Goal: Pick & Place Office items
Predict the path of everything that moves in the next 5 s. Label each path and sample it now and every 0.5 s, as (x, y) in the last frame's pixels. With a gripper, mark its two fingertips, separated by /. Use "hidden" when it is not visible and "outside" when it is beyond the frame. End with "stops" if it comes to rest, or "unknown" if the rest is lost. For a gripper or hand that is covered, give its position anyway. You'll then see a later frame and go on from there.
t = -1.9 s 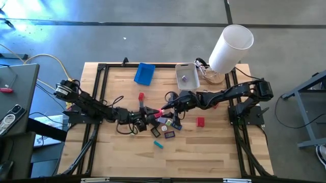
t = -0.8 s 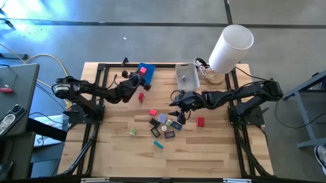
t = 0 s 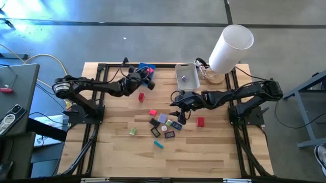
pink block: (150, 71) (157, 76) (158, 96) (158, 110) (159, 111) (159, 110) (161, 109) (162, 108) (164, 107) stops
robot's left gripper: (149, 69)/(152, 72) (157, 73)/(160, 77) (160, 95)/(161, 100) (159, 109)/(160, 114) (160, 110)/(160, 115) (161, 107)/(161, 113) (161, 106)/(162, 112) (165, 105)/(166, 110) (166, 103)/(166, 108) stops
robot's right gripper: (169, 114)/(170, 106) (170, 109)/(171, 102) (169, 115)/(170, 108) (165, 115)/(165, 108) (163, 113)/(162, 106) (164, 116)/(162, 109) (162, 112)/(161, 105) (163, 112)/(161, 106) (163, 113)/(162, 107) (163, 111)/(161, 105) (162, 108)/(161, 102)

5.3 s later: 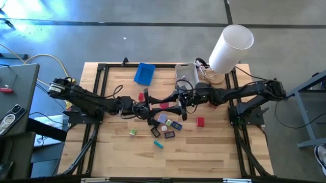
pink block: (164, 105) (164, 108) (165, 104) (165, 105) (165, 106) (168, 102) (182, 80) hidden hidden hidden hidden
robot's right gripper: (163, 107)/(162, 100) (164, 109)/(162, 100) (164, 108)/(162, 101) (164, 108)/(162, 102) (164, 108)/(163, 104) (164, 107)/(163, 103) (178, 81)/(181, 77) (188, 74)/(192, 72) (188, 76)/(191, 74) (184, 76)/(191, 71) (189, 87)/(194, 82)

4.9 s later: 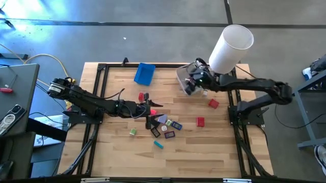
robot's left gripper: (163, 106)/(164, 114) (162, 108)/(162, 115) (162, 108)/(163, 115) (160, 109)/(161, 116) (159, 113)/(159, 121) (158, 115)/(158, 122) stops
robot's right gripper: (185, 81)/(191, 75) (208, 105)/(214, 100) (210, 103)/(216, 98) (209, 105)/(216, 98) (207, 106)/(215, 98) (211, 109)/(218, 101) (212, 106)/(219, 99) (212, 110)/(218, 103) (212, 110)/(216, 106) (209, 110)/(213, 106) (192, 97)/(196, 92)

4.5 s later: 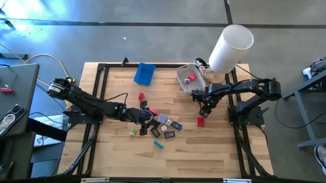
robot's left gripper: (157, 116)/(158, 123) (157, 116)/(157, 123) (157, 120)/(156, 127) (155, 120)/(155, 127) (155, 120)/(155, 127) (154, 122)/(153, 129) (155, 121)/(153, 131) (156, 124)/(155, 135) stops
robot's right gripper: (209, 110)/(213, 106) (192, 97)/(196, 92) (187, 81)/(191, 77) (186, 83)/(191, 78) (180, 79)/(187, 73) (185, 101)/(189, 92) (186, 127)/(185, 116) (183, 129)/(185, 120) (181, 133)/(183, 125) (178, 128)/(181, 120) (178, 127)/(181, 120)

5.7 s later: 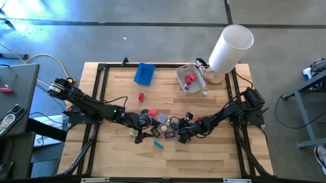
blue rectangular stamp: (177, 126) (178, 123) (178, 120) (171, 116) (168, 112) (166, 110) (166, 108) (166, 109) (166, 110) (161, 102) (153, 89)
robot's left gripper: (156, 126)/(155, 136) (156, 126)/(155, 136) (158, 124)/(158, 133) (162, 111)/(165, 117) (164, 108)/(166, 113) (166, 107)/(168, 111) (166, 108)/(168, 111) (167, 109)/(167, 109) (168, 111)/(168, 112) (165, 110)/(165, 111) (147, 77)/(148, 77)
robot's right gripper: (179, 128)/(180, 124) (178, 128)/(180, 124) (177, 122)/(179, 118) (170, 118)/(171, 113) (166, 114)/(167, 110) (166, 114)/(167, 109) (166, 112)/(167, 107) (166, 112)/(168, 107) (169, 114)/(171, 109) (178, 110)/(181, 106) (176, 113)/(178, 108)

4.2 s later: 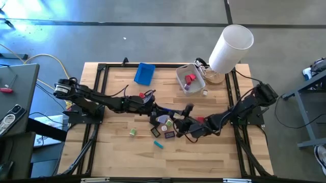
blue rectangular stamp: (166, 110) (158, 97) (150, 84) (143, 73) (144, 73) (145, 74) (145, 76) (145, 78) stops
robot's left gripper: (167, 112)/(167, 113) (160, 98)/(161, 99) (141, 71)/(143, 72) (143, 71)/(144, 71) (144, 72)/(146, 73) (144, 73)/(146, 74) (144, 74)/(145, 75) (143, 74)/(146, 77) (141, 74)/(144, 76) (143, 95)/(145, 98) (140, 105)/(143, 108)
robot's right gripper: (171, 116)/(173, 111) (179, 113)/(181, 108) (171, 111)/(174, 106) (166, 122)/(166, 116) (167, 128)/(167, 123) stops

